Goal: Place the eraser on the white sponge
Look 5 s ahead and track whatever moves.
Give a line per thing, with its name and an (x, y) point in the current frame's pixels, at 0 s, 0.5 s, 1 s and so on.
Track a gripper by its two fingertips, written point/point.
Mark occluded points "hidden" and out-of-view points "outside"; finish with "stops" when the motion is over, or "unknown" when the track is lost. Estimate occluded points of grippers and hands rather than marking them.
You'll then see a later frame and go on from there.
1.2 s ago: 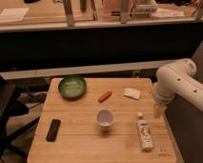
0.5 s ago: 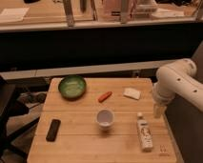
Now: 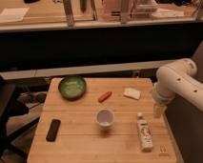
robot's right gripper: (157, 117)/(151, 94) (157, 117)/(151, 94) (157, 117)/(151, 94) (154, 117)/(148, 94) (143, 115)/(136, 92) (130, 114)/(121, 92) (127, 113)/(116, 92) (114, 113)/(102, 93) (107, 114)/(93, 95) (102, 114)/(87, 97) (99, 116)/(86, 100)

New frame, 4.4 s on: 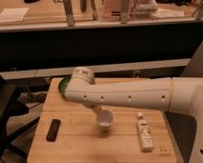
robot's right gripper: (102, 114)/(87, 96) (100, 116)/(86, 100) (97, 117)/(82, 101) (91, 114)/(84, 106) (88, 111)/(86, 109) (88, 111)/(86, 110) (87, 111)/(86, 110) (87, 111)/(85, 110) (86, 111)/(85, 110) stops

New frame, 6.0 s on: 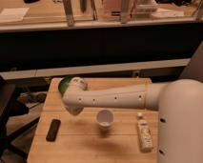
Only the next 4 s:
robot's right gripper: (83, 117)/(67, 109) (76, 121)/(55, 114) (74, 123)/(53, 117) (75, 125)/(53, 120) (76, 126)/(54, 122) (77, 127)/(55, 123) (77, 127)/(56, 124) stops

